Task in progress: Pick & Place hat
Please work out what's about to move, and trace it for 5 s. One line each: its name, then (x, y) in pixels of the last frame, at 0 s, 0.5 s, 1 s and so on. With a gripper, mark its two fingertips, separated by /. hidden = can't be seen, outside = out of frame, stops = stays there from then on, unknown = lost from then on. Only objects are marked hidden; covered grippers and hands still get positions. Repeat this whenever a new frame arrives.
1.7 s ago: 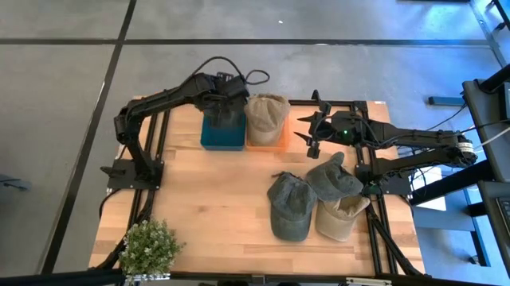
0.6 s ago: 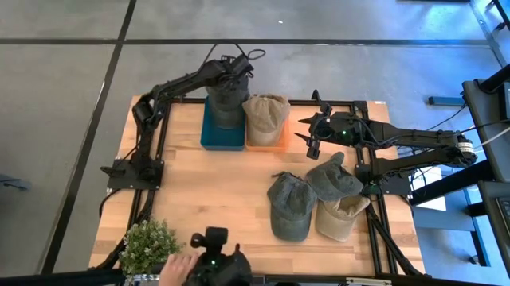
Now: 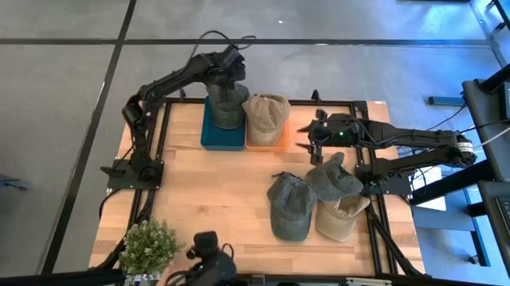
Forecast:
dark gray cap: (291, 206) (291, 206) (291, 206) (291, 206) (290, 206) (289, 205) (282, 193) (259, 158) (229, 115) (228, 110) (227, 107)
robot's left gripper: (228, 78)/(229, 84) (257, 122)/(257, 127) (284, 172)/(282, 178) (294, 177)/(293, 183) (291, 177)/(290, 183) (287, 178)/(286, 183) (284, 176)/(284, 176) (253, 146)/(253, 146) (228, 105)/(228, 105) (229, 99)/(229, 99) (231, 92)/(231, 93)
robot's right gripper: (295, 145)/(297, 133) (297, 175)/(295, 165) (301, 170)/(301, 158) (301, 170)/(301, 159) (300, 170)/(301, 158) (300, 170)/(301, 158) (301, 170)/(301, 159) (300, 160)/(302, 149) (298, 155)/(301, 144) stops

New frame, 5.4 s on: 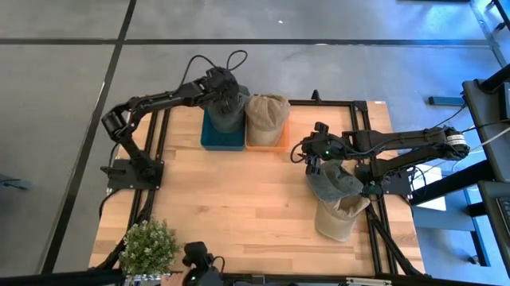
dark gray cap: (333, 180) (333, 180) (333, 180) (333, 180) (328, 183) (306, 192) (297, 195) stops
beige cap: (339, 214) (339, 214) (339, 214) (339, 214) (337, 214) (323, 221) (318, 224) stops
robot's left gripper: (228, 87)/(229, 89) (224, 82)/(227, 90) (230, 82)/(236, 92) (255, 129)/(256, 141) (261, 156)/(260, 168) (261, 156)/(260, 169) (267, 157)/(266, 169) stops
robot's right gripper: (298, 154)/(301, 143) (298, 155)/(301, 143) (304, 165)/(306, 154) (326, 171)/(334, 164) (324, 185)/(332, 180) (304, 200)/(306, 192) (306, 192)/(309, 183) (323, 192)/(329, 185) (321, 197)/(326, 193) (327, 195)/(333, 191) (326, 194)/(332, 191)

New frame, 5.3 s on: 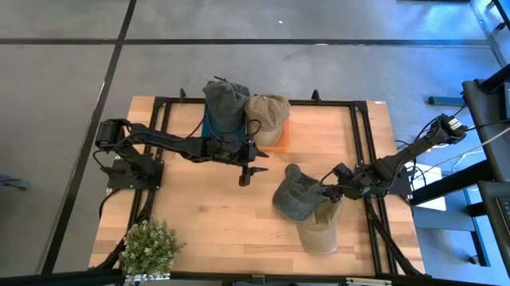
dark gray cap: (298, 195) (293, 197) (288, 194) (272, 203) (262, 206) (259, 204) (259, 204) (260, 202) (258, 192) (241, 130) (226, 114)
robot's left gripper: (269, 157)/(268, 169) (269, 157)/(268, 169) (269, 157)/(268, 169) (271, 168)/(267, 179) (265, 176)/(261, 186) (263, 180)/(259, 189) (262, 182)/(259, 188) (261, 185)/(260, 186) (256, 177)/(255, 178) (240, 142)/(240, 143) (223, 110)/(224, 111)
robot's right gripper: (322, 194)/(328, 190) (319, 193)/(322, 190) (314, 187)/(314, 187) (295, 196)/(295, 196) (280, 197)/(280, 197) (279, 193)/(279, 193) (279, 192)/(279, 192) (279, 190)/(279, 190) (283, 190)/(281, 182) (295, 171)/(296, 159) (296, 168)/(298, 156)

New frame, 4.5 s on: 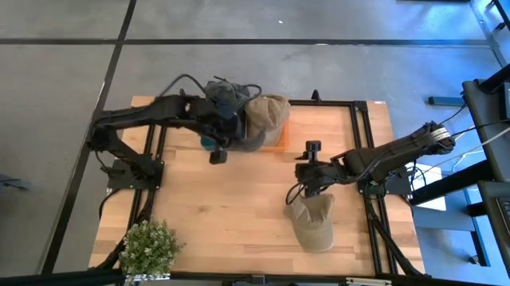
dark gray cap: (241, 130) (226, 114) stops
beige cap: (312, 222) (312, 222) (312, 222) (312, 222) (312, 222) (312, 222) (312, 222) (311, 220) (299, 203) (282, 162) (268, 122)
robot's left gripper: (240, 142)/(240, 143) (223, 110)/(224, 111) (226, 109)/(226, 110) (222, 97)/(222, 99) (221, 92)/(222, 97) (229, 94)/(231, 98) (255, 107)/(256, 112) (259, 125)/(260, 129) (250, 142)/(251, 147) (247, 150)/(247, 155) (242, 149)/(242, 154)
robot's right gripper: (295, 171)/(296, 159) (296, 168)/(298, 156) (296, 168)/(298, 156) (296, 168)/(298, 156) (298, 174)/(298, 162) (308, 195)/(308, 183) (312, 200)/(312, 190) (310, 201)/(309, 194) (301, 188)/(301, 185) (283, 141)/(283, 138) (280, 119)/(281, 116)

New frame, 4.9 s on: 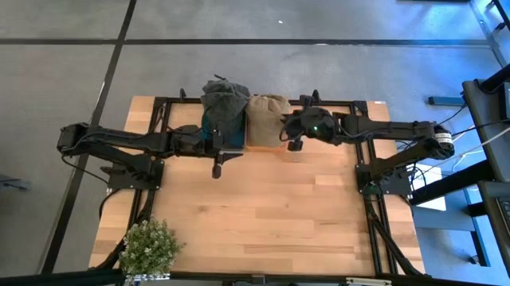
robot's left gripper: (243, 148)/(243, 154) (242, 149)/(242, 154) (242, 149)/(242, 154) (242, 150)/(242, 154) (242, 150)/(242, 154) (242, 150)/(242, 154) (241, 151)/(241, 156) (241, 151)/(241, 156) (240, 151)/(241, 156) (240, 151)/(241, 156) (229, 157)/(228, 161)
robot's right gripper: (282, 120)/(282, 116) (277, 113)/(278, 110) (272, 115)/(273, 112) (272, 108)/(273, 106) (274, 106)/(275, 103) (267, 117)/(268, 115) (270, 112)/(272, 106) (261, 129)/(262, 123) (262, 130)/(263, 124) (259, 125)/(261, 119) (285, 161)/(285, 154)

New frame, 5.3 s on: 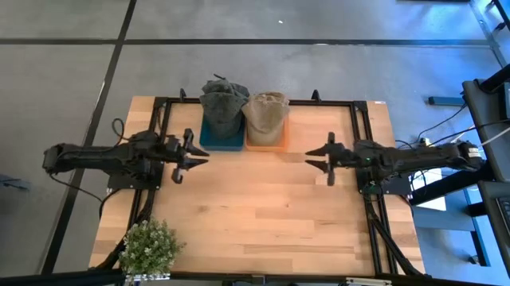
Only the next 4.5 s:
robot's right gripper: (304, 160)/(305, 154) (313, 162)/(313, 155) (313, 164)/(313, 157) (316, 160)/(316, 153) (320, 155)/(321, 149) stops

